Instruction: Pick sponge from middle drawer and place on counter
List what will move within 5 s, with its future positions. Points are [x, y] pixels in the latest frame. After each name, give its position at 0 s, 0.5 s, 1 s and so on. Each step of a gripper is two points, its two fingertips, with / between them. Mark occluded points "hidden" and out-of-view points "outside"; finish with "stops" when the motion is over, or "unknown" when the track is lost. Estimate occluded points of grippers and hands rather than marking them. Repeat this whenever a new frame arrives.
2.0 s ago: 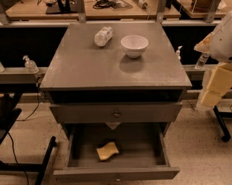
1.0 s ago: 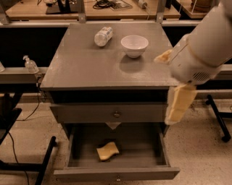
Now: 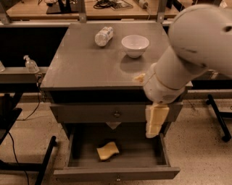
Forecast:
robot gripper with yellow fingers: [133, 79]/[151, 137] [110, 108]/[131, 159] [103, 118]/[125, 165] [93, 117]/[113, 160] [82, 117]/[102, 156] [84, 120]/[104, 158] [91, 129]/[112, 164] [94, 130]/[115, 165] [98, 130]/[117, 167] [101, 133]/[118, 168] [105, 135]/[119, 169]

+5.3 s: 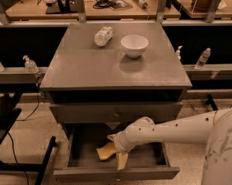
yellow sponge: [108, 151] [108, 151] [108, 151] [108, 151] [108, 151] [108, 151] [108, 151] [108, 151] [108, 151] [108, 150] [109, 146]
robot gripper with yellow fingers: [107, 137]/[120, 170] [105, 134]/[115, 163] [105, 134]/[114, 161] [106, 136]/[114, 161] [106, 139]/[112, 162] [106, 143]/[111, 160] [108, 146]/[111, 160] [108, 146]/[111, 159] [108, 146]/[111, 156] [110, 145]/[111, 155] [111, 142]/[111, 152]

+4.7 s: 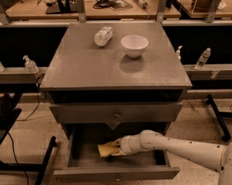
yellow sponge: [109, 149] [108, 147] [107, 150] [106, 139] [104, 129] [109, 109] [112, 91] [117, 76] [125, 71] [134, 67] [140, 63]
robot gripper with yellow fingers: [110, 145]/[111, 154] [111, 143]/[111, 153] [109, 147]/[110, 157] [109, 136]/[110, 147] [108, 124]/[110, 136] [112, 104]/[115, 116] [116, 85]/[120, 97] [121, 70]/[125, 81] [129, 66]/[132, 77] [137, 62]/[139, 72] [144, 59]/[145, 68]

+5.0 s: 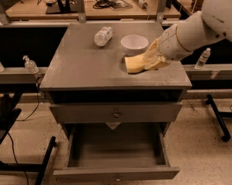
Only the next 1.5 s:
yellow sponge: [140, 63] [149, 62] [156, 65] [156, 68]
robot gripper with yellow fingers: [144, 59]/[145, 68] [153, 58]/[153, 68] [159, 62]/[158, 70] [159, 65]/[158, 73]

